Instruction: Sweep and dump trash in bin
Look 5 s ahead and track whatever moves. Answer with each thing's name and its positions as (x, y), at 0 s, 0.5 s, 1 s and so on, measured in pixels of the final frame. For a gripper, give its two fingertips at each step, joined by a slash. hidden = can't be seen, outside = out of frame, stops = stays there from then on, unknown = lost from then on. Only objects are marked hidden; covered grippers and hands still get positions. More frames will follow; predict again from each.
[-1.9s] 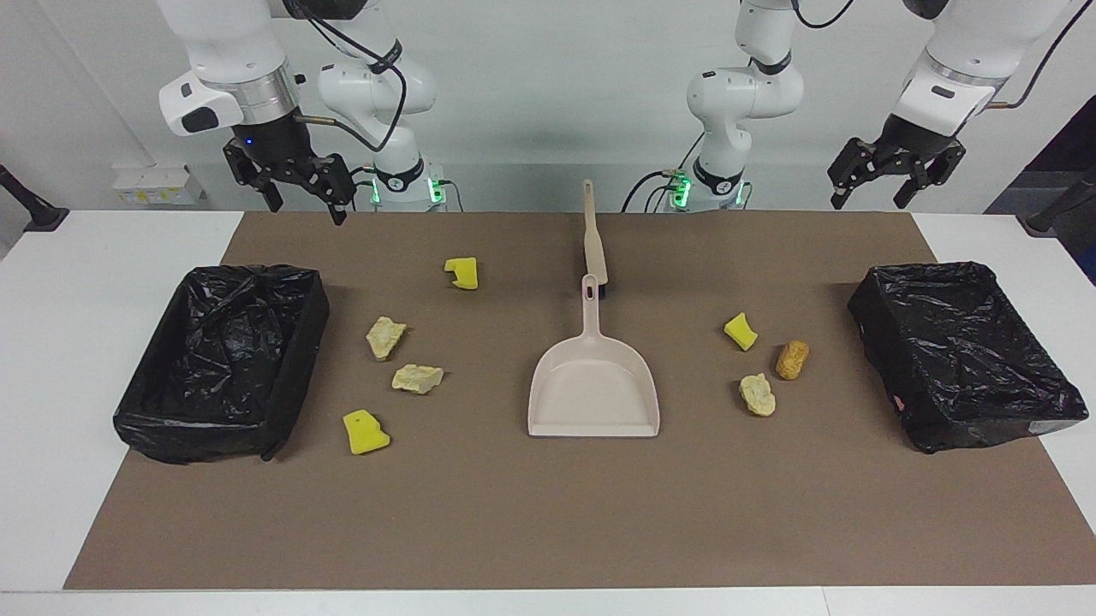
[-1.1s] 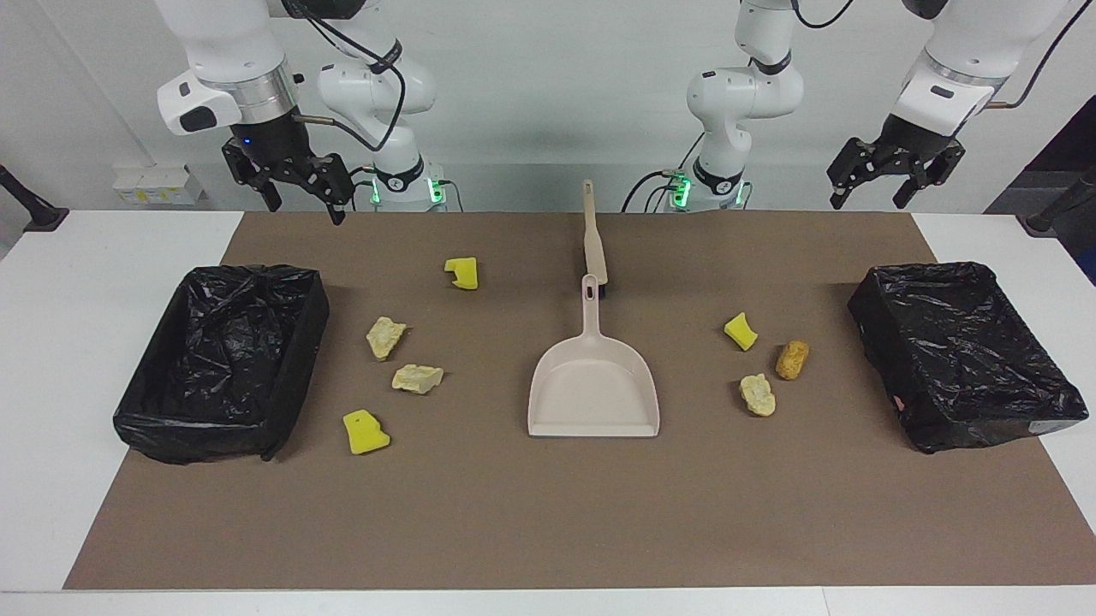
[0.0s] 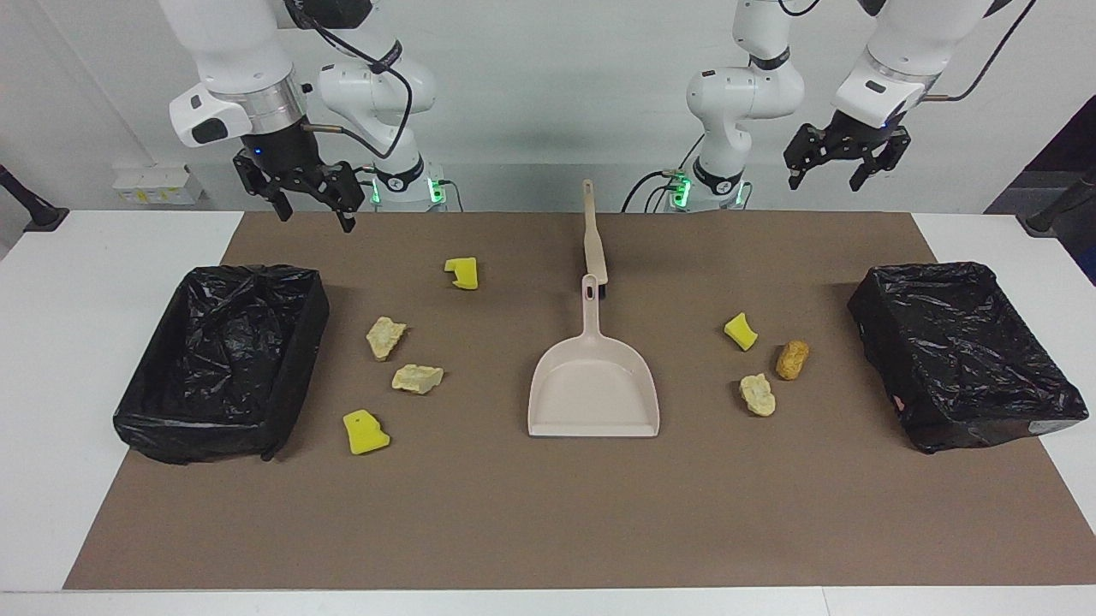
beige dustpan: (592, 380) (592, 380) (592, 380) (592, 380) (592, 380) (587, 384) (592, 380) (578, 383) (563, 389) (571, 391) (576, 391)
robot's left gripper: (797, 185)/(853, 186) (795, 182)/(851, 182) (795, 182)/(850, 182) (795, 182)/(851, 182) (795, 182)/(851, 182) (795, 182)/(851, 182) (763, 168)/(817, 170) (676, 151)/(723, 158) (609, 173)/(651, 178) (572, 208)/(611, 209) (571, 206)/(604, 207)
robot's right gripper: (289, 217)/(347, 228) (376, 258)/(433, 265) (498, 291)/(551, 296) (562, 326)/(609, 331) (576, 335)/(605, 337) (582, 336)/(598, 337) (562, 332)/(579, 328) (523, 352)/(534, 341) (503, 375)/(508, 361) (518, 383)/(520, 368) (525, 384)/(527, 369)

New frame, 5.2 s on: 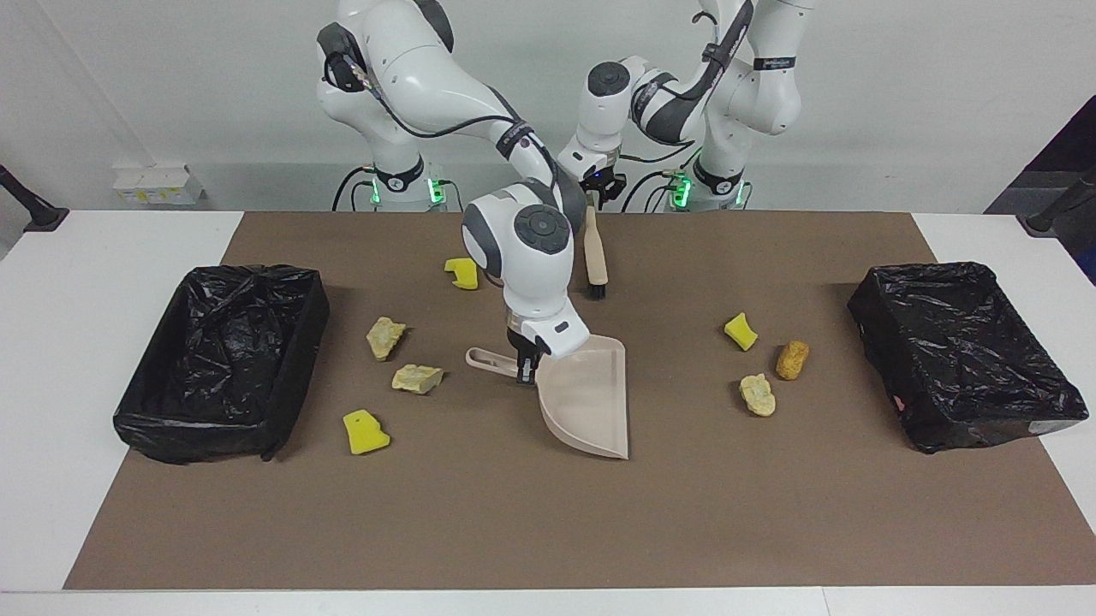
beige dustpan: (577, 390) (577, 390) (577, 392) (579, 393) (579, 392) (583, 384) (587, 380) (587, 380) (587, 380) (597, 373) (605, 368)
beige hand brush: (594, 245) (598, 241) (645, 235) (782, 257) (830, 293) (819, 327) (750, 347) (672, 346) (683, 336) (722, 318) (720, 320)
yellow sponge piece: (740, 330) (740, 330) (740, 330) (740, 330) (740, 330) (740, 330) (724, 330) (714, 339) (714, 339) (714, 339) (695, 345)
orange-brown nugget: (791, 359) (791, 359) (791, 359) (791, 359) (791, 359) (790, 359) (730, 371) (649, 373) (657, 375) (666, 367) (664, 366)
pale crumpled scrap: (757, 394) (757, 394) (757, 394) (757, 394) (757, 394) (757, 394) (737, 404) (655, 407) (664, 411) (672, 405) (674, 404)
robot's left gripper: (576, 207)/(598, 208) (588, 205)/(598, 205) (636, 189)/(647, 190) (752, 205)/(764, 202) (803, 245)/(815, 242) (787, 286)/(799, 283) (724, 301)/(736, 300) (656, 297)/(667, 298) (663, 281)/(674, 281) (705, 266)/(714, 261) (683, 289)/(692, 284)
robot's right gripper: (525, 384)/(527, 369) (524, 385)/(526, 370) (525, 386)/(527, 371) (526, 387)/(527, 372) (526, 387)/(527, 372) (532, 383)/(533, 368) (538, 379)/(538, 365) (538, 379)/(538, 364) (538, 379)/(538, 364) (543, 378)/(543, 364) (558, 370)/(557, 355)

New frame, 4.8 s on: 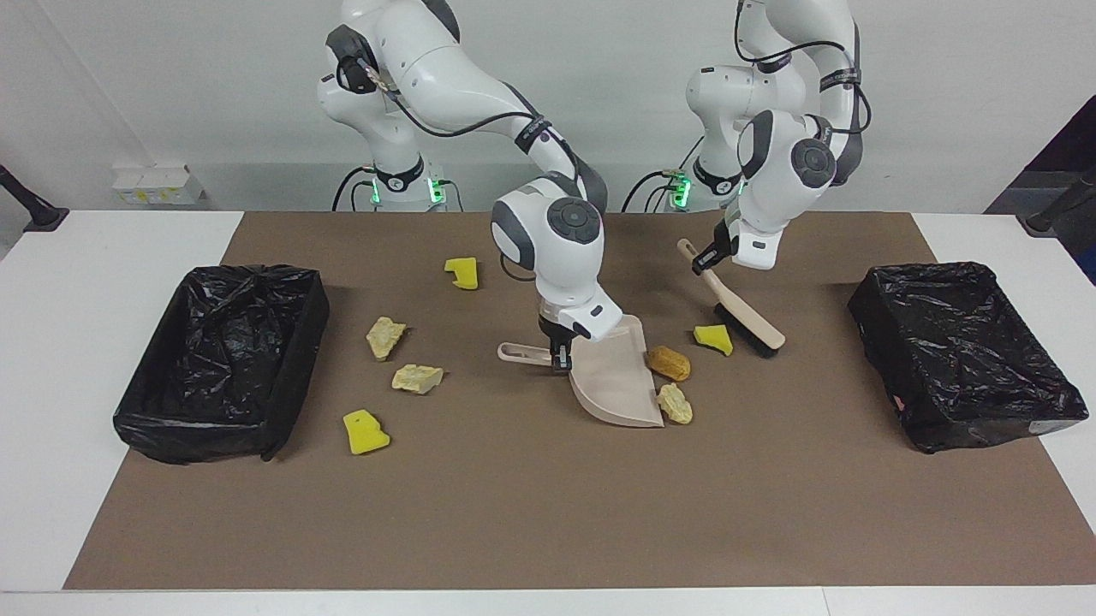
beige dustpan: (605, 368) (605, 368) (605, 366) (601, 365) (600, 363) (598, 363) (596, 363) (588, 365) (530, 353) (398, 333) (276, 308)
beige hand brush: (740, 308) (686, 340) (659, 329) (709, 340) (711, 372) (675, 356) (680, 350) (722, 338) (728, 288) (655, 279) (608, 275)
yellow sponge piece: (714, 339) (662, 356) (627, 353) (625, 351) (623, 349) (623, 349) (620, 349) (613, 353) (555, 341) (427, 321) (307, 297)
orange-brown nugget: (668, 363) (656, 371) (633, 389) (630, 389) (629, 387) (605, 378) (597, 376) (587, 379) (529, 369) (394, 349) (270, 325)
pale crumpled scrap: (675, 404) (673, 405) (665, 404) (664, 404) (663, 402) (635, 390) (629, 388) (620, 390) (561, 379) (427, 360) (302, 335)
robot's left gripper: (697, 273)/(705, 267) (655, 297)/(665, 295) (644, 283)/(656, 283) (706, 284)/(720, 286) (714, 327)/(727, 330) (684, 307)/(696, 311) (672, 298)/(685, 299) (713, 279)/(727, 278) (697, 228)/(710, 227) (609, 227)/(620, 227) (595, 236)/(606, 236)
robot's right gripper: (557, 371)/(556, 357) (558, 369)/(557, 355) (558, 369)/(556, 354) (556, 367)/(555, 352) (554, 365)/(553, 351) (554, 365)/(553, 350) (550, 365)/(550, 351) (545, 370)/(545, 355) (476, 357)/(476, 342) (348, 334)/(350, 318) (204, 317)/(210, 301)

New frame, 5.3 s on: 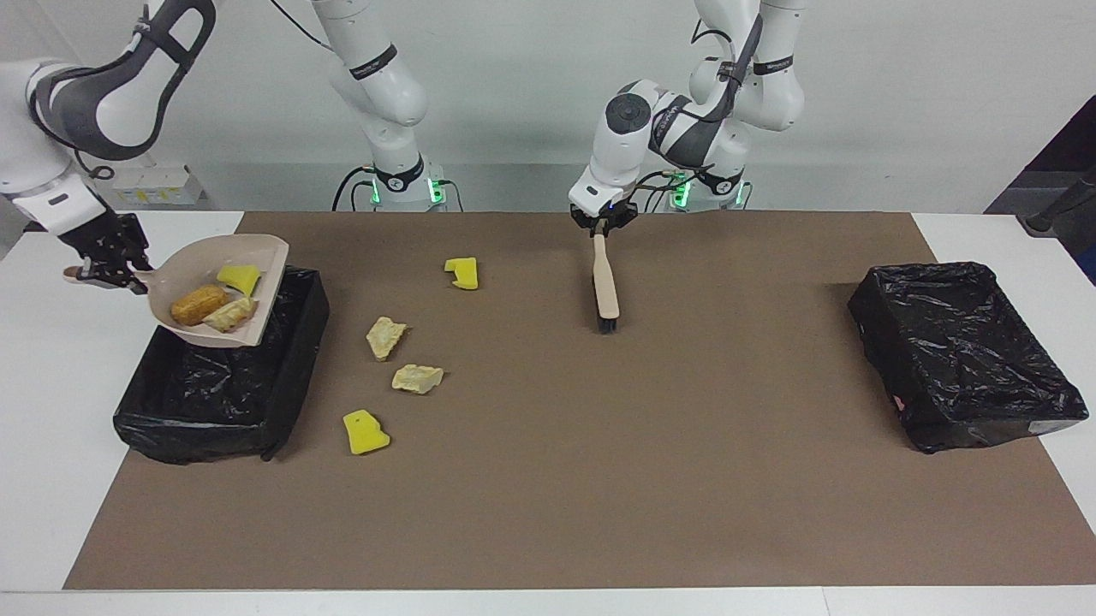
beige dustpan: (207, 287) (153, 291) (157, 309) (170, 319) (164, 313) (162, 308) (170, 302) (217, 308) (321, 340) (432, 379) (531, 400)
yellow sponge piece: (240, 277) (187, 282) (196, 302) (222, 315) (230, 317) (227, 333) (221, 347) stops
orange-brown nugget: (199, 303) (143, 304) (165, 324) (231, 346) (269, 356) (269, 356) (269, 356) (269, 356) hidden (269, 356) (269, 356)
pale crumpled scrap: (231, 313) (176, 318) (189, 345) (232, 373) (259, 387) (259, 387) (259, 387) (259, 387) hidden (259, 387) (259, 387)
robot's left gripper: (591, 236)/(602, 236) (588, 236)/(599, 236) (586, 238)/(602, 238) (582, 245)/(622, 244) (652, 274)/(696, 272) (754, 252)/(803, 252) (822, 240)/(875, 237) stops
robot's right gripper: (143, 291)/(150, 277) (75, 281)/(85, 268) (86, 296)/(96, 281) (113, 307)/(119, 291) (102, 290)/(107, 273) (111, 278)/(116, 260) (98, 265)/(104, 246) (136, 263)/(148, 247) (264, 291)/(280, 280) (405, 324)/(424, 319) (532, 343)/(550, 343)

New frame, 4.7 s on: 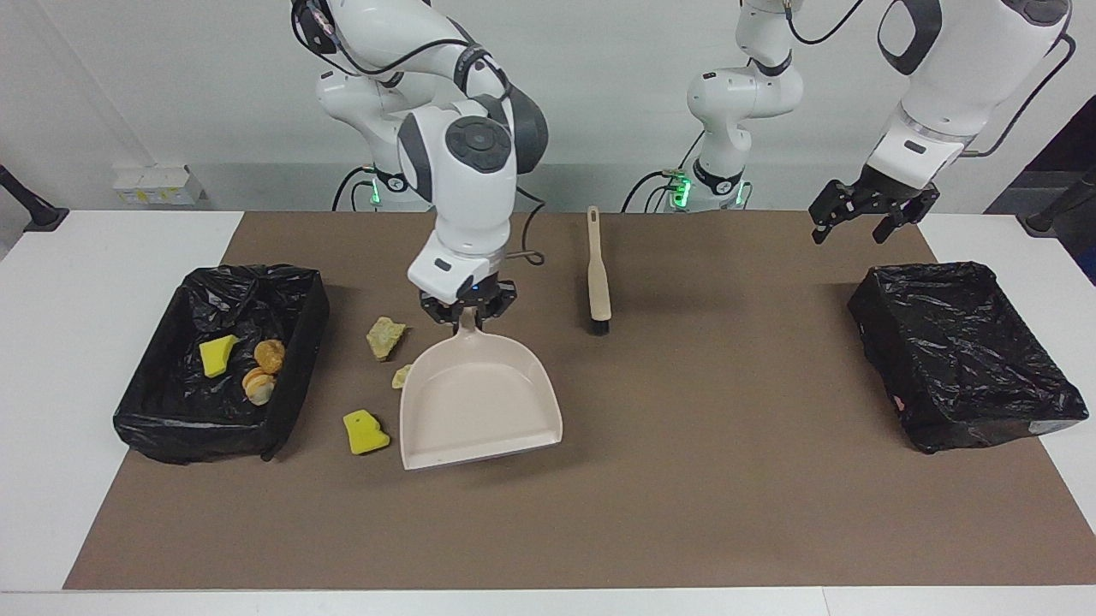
beige dustpan: (478, 392) (582, 409) (622, 407) stops
beige hand brush: (598, 277) hidden (598, 277) (598, 277) (598, 277) (598, 277) (598, 277) (598, 277) (598, 277) (597, 276) (557, 275)
robot's right gripper: (460, 331)/(479, 329) (572, 355)/(589, 356) (610, 357)/(626, 357) (603, 358)/(635, 359) (602, 328)/(651, 328) (586, 262)/(631, 262) (581, 236)/(619, 238) (574, 233)/(604, 235) (580, 232)/(605, 233) (588, 232)/(600, 233) (564, 221)/(576, 223)

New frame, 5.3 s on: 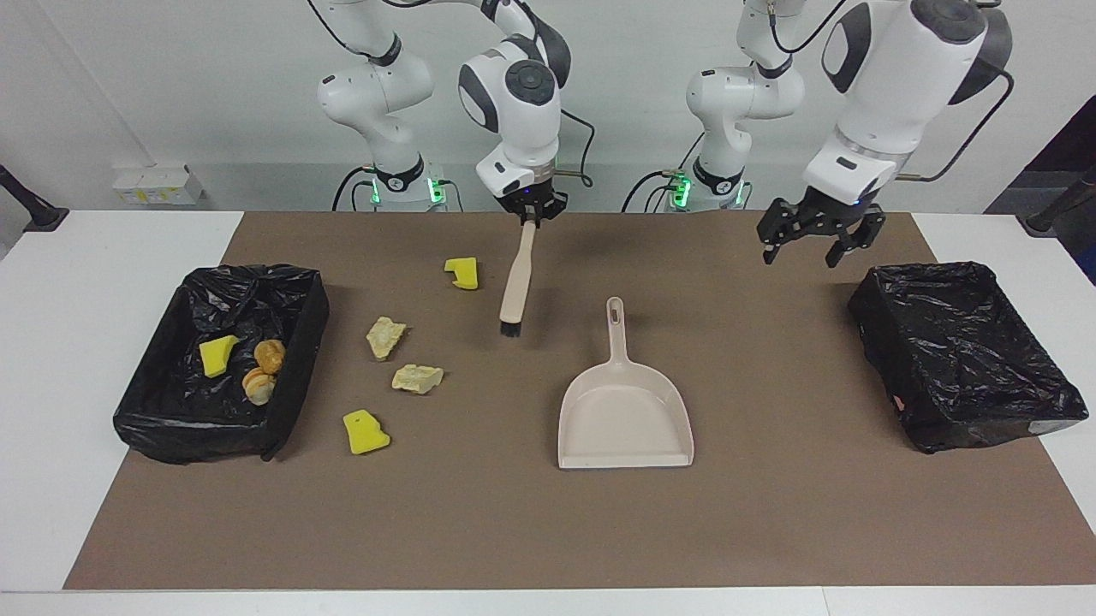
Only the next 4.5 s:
beige dustpan: (623, 407) (623, 407) (623, 407) (623, 407) (626, 412) (644, 408) (676, 385) (698, 363) (658, 361) (635, 358)
beige hand brush: (519, 275) (438, 280) (387, 276) (375, 283) (388, 304) (431, 322) (436, 342) (379, 387) (341, 421) (353, 419)
pale crumpled scrap: (385, 337) (385, 337) (385, 337) (385, 337) (400, 346) (439, 362) (465, 368) stops
pale crumpled scrap: (416, 378) (416, 378) (416, 378) (416, 378) (422, 382) (443, 396) (459, 408) stops
robot's left gripper: (770, 260)/(828, 262) (647, 312)/(700, 317) (595, 327)/(642, 330) (592, 324)/(634, 326) (609, 329)/(626, 330) (647, 327)/(664, 330) (728, 300)/(743, 309) (784, 312)/(794, 326) (735, 322)/(742, 336) (711, 322)/(717, 336)
robot's right gripper: (525, 223)/(537, 225) (454, 224)/(466, 228) (409, 225)/(420, 231) (392, 229)/(403, 235) (409, 257)/(420, 261) (456, 269)/(467, 273) (454, 272)/(467, 273) (359, 328)/(373, 328) (320, 355)/(335, 355) (349, 352)/(363, 352)

